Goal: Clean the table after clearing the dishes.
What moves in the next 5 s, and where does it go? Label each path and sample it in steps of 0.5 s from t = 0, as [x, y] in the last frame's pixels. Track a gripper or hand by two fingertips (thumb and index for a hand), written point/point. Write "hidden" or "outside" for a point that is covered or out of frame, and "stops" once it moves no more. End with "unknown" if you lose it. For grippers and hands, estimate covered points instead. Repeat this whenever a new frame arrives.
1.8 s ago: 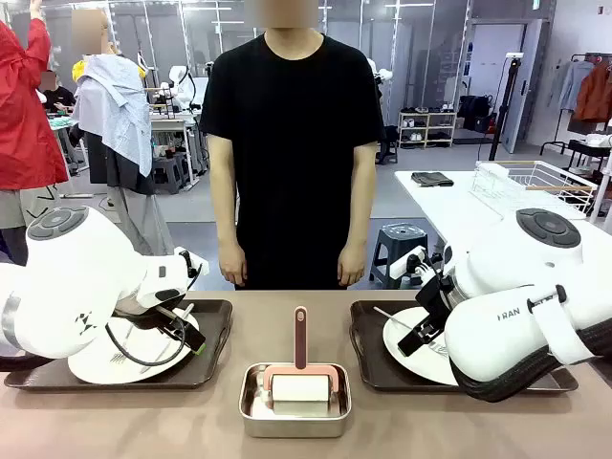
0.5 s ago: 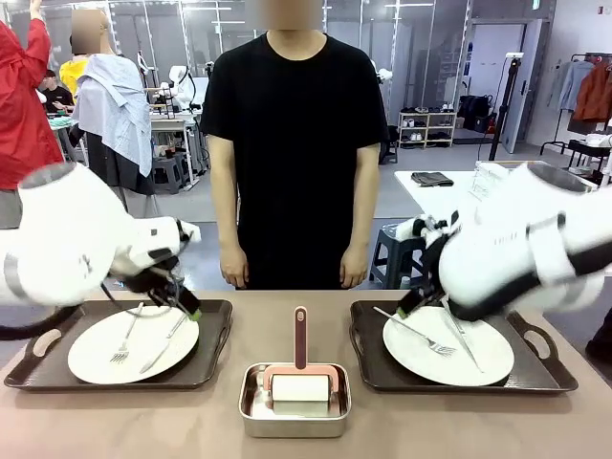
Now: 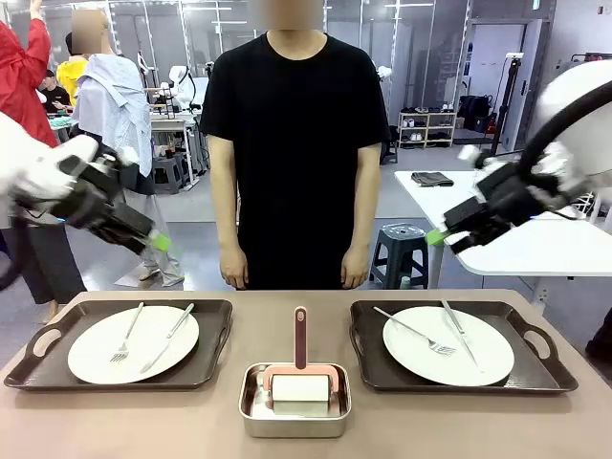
dark brown tray: [127, 345] [127, 345] [127, 345] [127, 345] [127, 345] [127, 345] [136, 336] [204, 302] [327, 246] [391, 212] [425, 207]
white plate: [133, 344] [133, 344] [133, 344] [133, 344] [133, 344] [133, 344] [143, 334] [211, 297] [328, 241] [391, 209] [424, 205]
silver fork: [128, 334] [128, 334] [128, 334] [128, 334] [128, 334] [128, 334] [137, 325] [199, 292] [318, 242] [387, 210] [421, 205]
silver knife: [168, 338] [168, 338] [168, 338] [168, 338] [168, 338] [168, 338] [177, 328] [233, 289] [334, 233] [390, 204] [422, 201]
hand on the left: [247, 283]/[241, 289] [248, 283]/[242, 289] [249, 283]/[243, 289] [249, 282]/[244, 289] [141, 287]/[133, 295] [69, 302]/[56, 310] [62, 313]/[46, 321] [128, 287]/[115, 305] [278, 246]/[275, 267] [384, 221]/[380, 236] [435, 218]/[429, 228]
hand on the right: [342, 282]/[347, 289] [342, 282]/[347, 289] [343, 283]/[348, 289] [347, 283]/[352, 289] [293, 281]/[297, 289] [246, 293]/[252, 302] [229, 302]/[238, 309] [261, 266]/[273, 271] [327, 216]/[338, 215] [359, 194]/[367, 191] outside
robot's left gripper: [157, 244]/[138, 248] [11, 231]/[6, 252] outside outside outside outside outside outside outside [28, 202]/[15, 219] [185, 213]/[169, 210]
robot's right gripper: [460, 252]/[438, 239] outside/[607, 252] outside stops

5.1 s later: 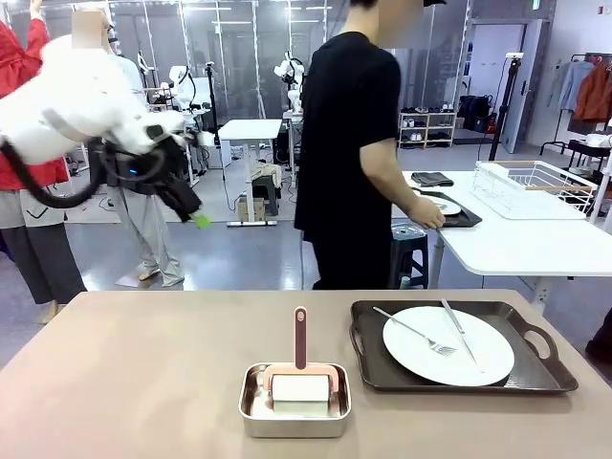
dark brown tray: [431, 208] [444, 203] [449, 201] stops
white plate: [429, 206] [442, 200] [447, 198] stops
silver fork: [427, 206] [438, 201] [444, 198] [445, 198] [445, 198] [443, 185] [445, 169] [450, 148] [453, 139] [448, 142] [442, 140]
silver knife: [427, 202] [440, 197] [445, 195] stops
dark grey cloth: [432, 179] [432, 179] [432, 179] [432, 179] [432, 179] [433, 158] [439, 144] [453, 142] [455, 142] [447, 145] [427, 142]
hand on the left: [443, 218]/[437, 228] [453, 212]/[447, 222] [452, 208]/[447, 217] [444, 204]/[439, 213] [447, 191]/[443, 198] [453, 183]/[447, 190] [453, 168]/[449, 175] [447, 144]/[448, 153] [453, 135]/[445, 144] [444, 138]/[445, 145] [444, 139]/[445, 146]
hand on the right: outside outside outside [415, 178]/[422, 175] [413, 179]/[421, 177] [417, 158]/[424, 156] [425, 143]/[433, 141] [438, 138]/[450, 134] [442, 134]/[455, 133] [437, 133]/[447, 127] outside
robot's left gripper: [201, 224]/[187, 218] [249, 254]/[237, 244] [237, 248]/[225, 238] [263, 274]/[265, 259] [279, 294]/[288, 280] [296, 313]/[301, 300] [298, 323]/[302, 310] [303, 339]/[307, 327] [302, 347]/[306, 337] [304, 348]/[305, 344] [303, 348]/[304, 345]

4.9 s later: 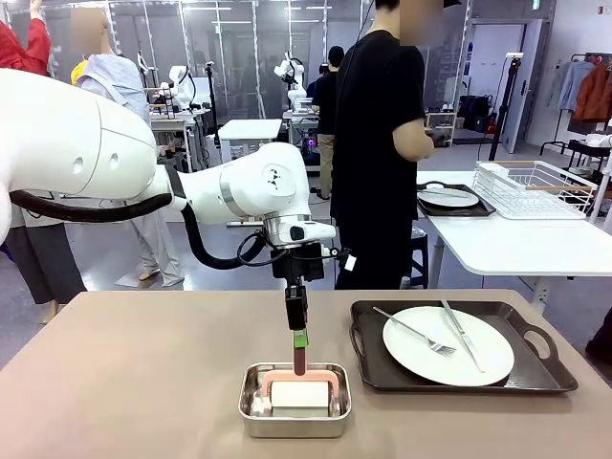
pink lint roller: [300, 376] [298, 326] [246, 318] [205, 310] [209, 309] [210, 323] [212, 338] [200, 343] [175, 341] [130, 340] [78, 340]
silver fork: [428, 142] [497, 134] [496, 156] [494, 173] stops
silver knife: [446, 194] [446, 194] [446, 194] [446, 194] [446, 190] [446, 170] [447, 150] [449, 138] [446, 138] [450, 137] [475, 148]
dark grey cloth: [427, 142] hidden hidden hidden hidden hidden [454, 146] [450, 139] [446, 140] [434, 146] hidden
hand on the left: [431, 141]/[431, 148] [496, 131]/[498, 138] [486, 153]/[484, 161] [470, 175]/[465, 183] [441, 189]/[434, 195] [441, 172]/[437, 179] [441, 155]/[440, 164] [445, 141]/[446, 149] [442, 140]/[443, 149] [447, 142]/[449, 150] [478, 143]/[479, 153]
robot's left gripper: [303, 348]/[304, 346] [301, 300]/[299, 296] [210, 270]/[202, 269] [202, 289]/[192, 290] [203, 283]/[195, 285] [212, 299]/[205, 304] [203, 321]/[197, 328] [181, 326]/[176, 332] [164, 323]/[157, 328] [118, 319]/[109, 323] [67, 318]/[55, 319]

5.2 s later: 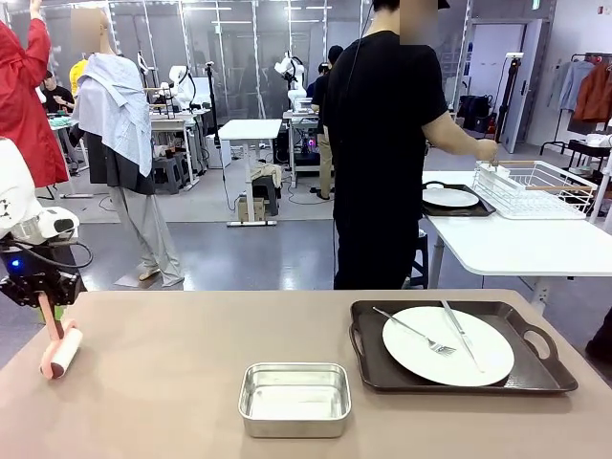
pink lint roller: [58, 340] [34, 286] [37, 293] [38, 293] [70, 288] [225, 266] [298, 339] [292, 326] [289, 355] [290, 367] [288, 369]
white plate: [447, 197] [447, 197] [447, 197] [447, 193] [446, 177] [453, 168] [456, 171] [451, 180] [447, 171] [513, 139] [552, 151]
silver knife: [489, 156] [488, 166] stops
dark grey cloth: hidden [422, 158] hidden hidden [451, 176] [449, 169] [462, 159] [459, 180] [462, 160] [433, 163] [421, 165]
hand on the left: [494, 145]/[494, 156] [491, 157]/[488, 164] [467, 198]/[457, 204] [460, 193]/[453, 204] [449, 174]/[442, 182] [449, 166]/[441, 176] [446, 168]/[440, 179] [447, 174]/[439, 183] [441, 167]/[434, 178] [508, 139]/[503, 151] [556, 137]/[549, 149]
hand on the right: outside outside outside outside outside outside [440, 156]/[451, 156] [439, 169]/[448, 171] [439, 158]/[450, 160] outside outside
robot's left gripper: [58, 318]/[47, 318] [35, 265]/[22, 264] [38, 273]/[25, 272] [38, 271]/[26, 270] [64, 260]/[53, 258] [228, 246]/[222, 239] [293, 313]/[295, 304] [291, 298]/[291, 290] [293, 326]/[293, 318] [295, 344]/[296, 336] [291, 346]/[293, 339]

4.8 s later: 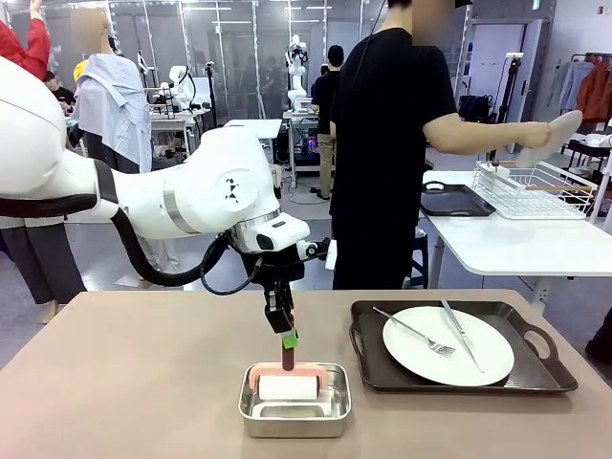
white plate: [550, 139] [555, 168] [562, 171] stops
dark grey cloth: [421, 165] hidden hidden hidden [435, 167] [432, 174] [430, 179] stops
hand on the left: [550, 131]/[543, 144] [565, 146]/[557, 157] [573, 157]/[566, 168] [502, 199]/[493, 208] [394, 239]/[405, 244] [391, 237]/[402, 241] [387, 235]/[399, 238] [379, 234]/[390, 238] [348, 235]/[348, 241] [277, 246]/[273, 253] [264, 263]/[259, 271]
hand on the right: outside outside outside outside [421, 164]/[429, 159] outside outside outside [386, 219]/[388, 225] [354, 237]/[356, 244] [369, 258]/[375, 264]
robot's left gripper: [293, 345]/[294, 338] [291, 346]/[293, 337] [288, 336]/[294, 314] [287, 332]/[294, 306] [288, 333]/[295, 307] [287, 330]/[294, 305] [219, 227]/[217, 229] [21, 214]/[27, 236] outside stops

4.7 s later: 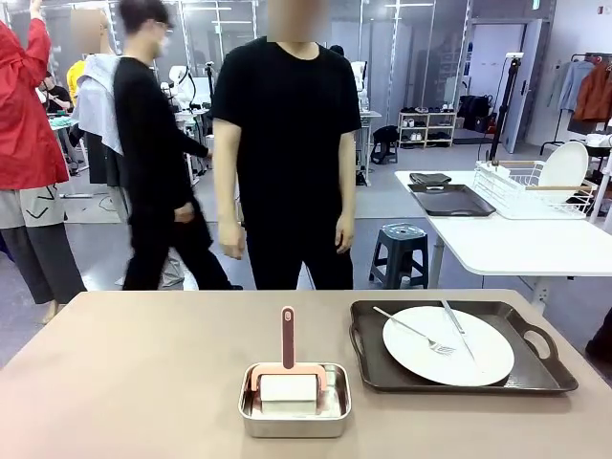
dark brown tray: [457, 346] [456, 346] [455, 345] [454, 344] [415, 305] [376, 255] [404, 217] [432, 196] [446, 198] [456, 204] [458, 204]
white plate: [448, 346] [448, 346] [447, 345] [446, 344] [410, 304] [375, 251] [406, 213] [433, 192] [445, 194] [454, 199] [455, 200]
silver fork: [418, 333] [417, 332] [416, 331] [415, 331] [382, 296] [351, 250] [389, 215] [421, 195] [433, 197] [442, 202] [444, 203]
silver knife: [462, 335] [461, 334] [461, 334] [460, 334] [421, 295] [380, 246] [406, 209] [430, 189] [442, 191] [451, 196] [452, 197]
hand on the left: [242, 251]/[238, 259] [279, 271]/[274, 280] [316, 290]/[309, 300] [353, 310]/[344, 320] [325, 283]/[321, 294] [297, 246]/[300, 257] [358, 222]/[348, 229] [408, 204]/[399, 209] [431, 202]/[423, 209] [441, 205]/[434, 213] [443, 206]/[435, 213]
hand on the right: [337, 245]/[339, 253] [390, 267]/[399, 272] [443, 289]/[458, 290] [496, 311]/[517, 308] [444, 274]/[462, 273] [388, 228]/[404, 227] [385, 199]/[395, 196] [400, 182]/[409, 178] [404, 178]/[413, 175] outside outside
robot's right gripper: outside outside outside outside outside outside outside [514, 230]/[496, 202] [428, 308]/[402, 307] [425, 316]/[400, 317] [420, 308]/[397, 313]

